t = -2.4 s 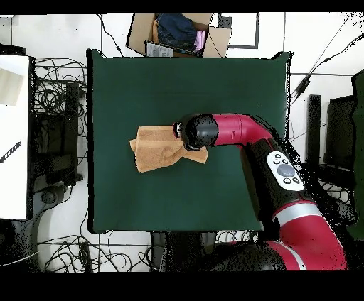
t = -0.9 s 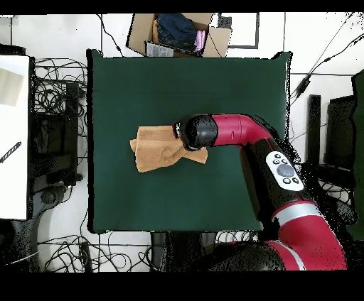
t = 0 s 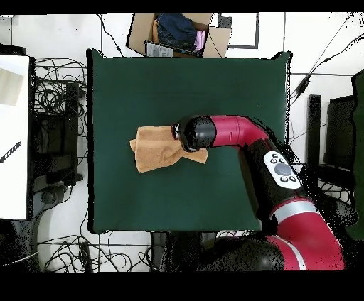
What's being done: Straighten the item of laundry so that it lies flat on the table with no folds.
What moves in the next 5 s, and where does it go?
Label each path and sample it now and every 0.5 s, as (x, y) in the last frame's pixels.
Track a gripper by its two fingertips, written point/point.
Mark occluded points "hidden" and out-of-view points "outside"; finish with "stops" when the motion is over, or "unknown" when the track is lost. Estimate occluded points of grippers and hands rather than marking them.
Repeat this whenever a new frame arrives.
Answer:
gripper: (179, 130)/(189, 128) (178, 130)/(188, 128) (178, 130)/(188, 128) (178, 130)/(188, 128) (183, 129)/(183, 129) (183, 129)/(183, 129) (185, 125)/(185, 125) (192, 115)/(192, 115) stops

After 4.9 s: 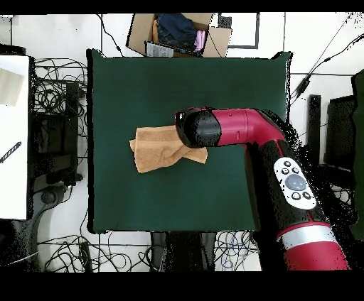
gripper: (194, 113)/(194, 113) (194, 113)/(194, 113) (193, 113)/(193, 113) (190, 117)/(190, 117) (188, 118)/(188, 118) (184, 118)/(189, 117) (181, 119)/(192, 116) (182, 120)/(193, 117) (177, 121)/(188, 118) (173, 119)/(184, 116) (172, 119)/(184, 116)

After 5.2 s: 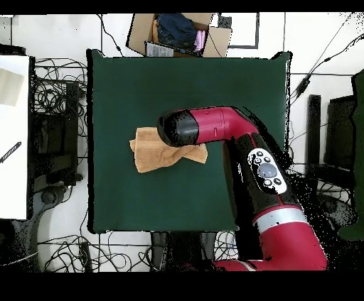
gripper: (173, 119)/(184, 116) (175, 122)/(186, 119) (178, 121)/(189, 118) (178, 120)/(189, 117) (182, 125)/(193, 122) (180, 130)/(191, 127) (171, 129)/(182, 125) (167, 132)/(177, 127) (166, 136)/(176, 131) (166, 139)/(175, 132) (166, 134)/(175, 127)

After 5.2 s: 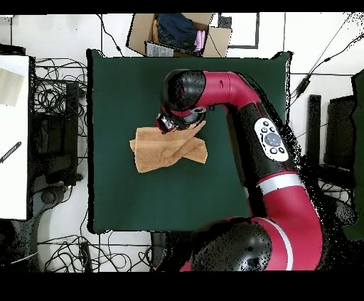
gripper: (167, 131)/(176, 125) (168, 127)/(178, 120) (169, 123)/(178, 116) (170, 120)/(179, 114) (170, 120)/(179, 114) (169, 122)/(178, 116) (169, 123)/(178, 117) (170, 121)/(179, 116) (164, 120)/(173, 114) (165, 118)/(174, 111) (166, 114)/(175, 108)

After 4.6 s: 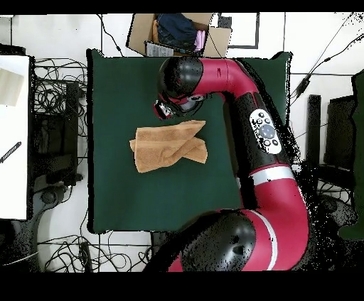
gripper: (165, 117)/(175, 111) (166, 114)/(175, 107) (166, 110)/(175, 103) (164, 108)/(174, 101) (164, 106)/(173, 99) (168, 111)/(177, 103) (171, 115)/(181, 108) (169, 118)/(179, 112) (169, 120)/(179, 114) (174, 118)/(184, 112) (174, 117)/(185, 111)

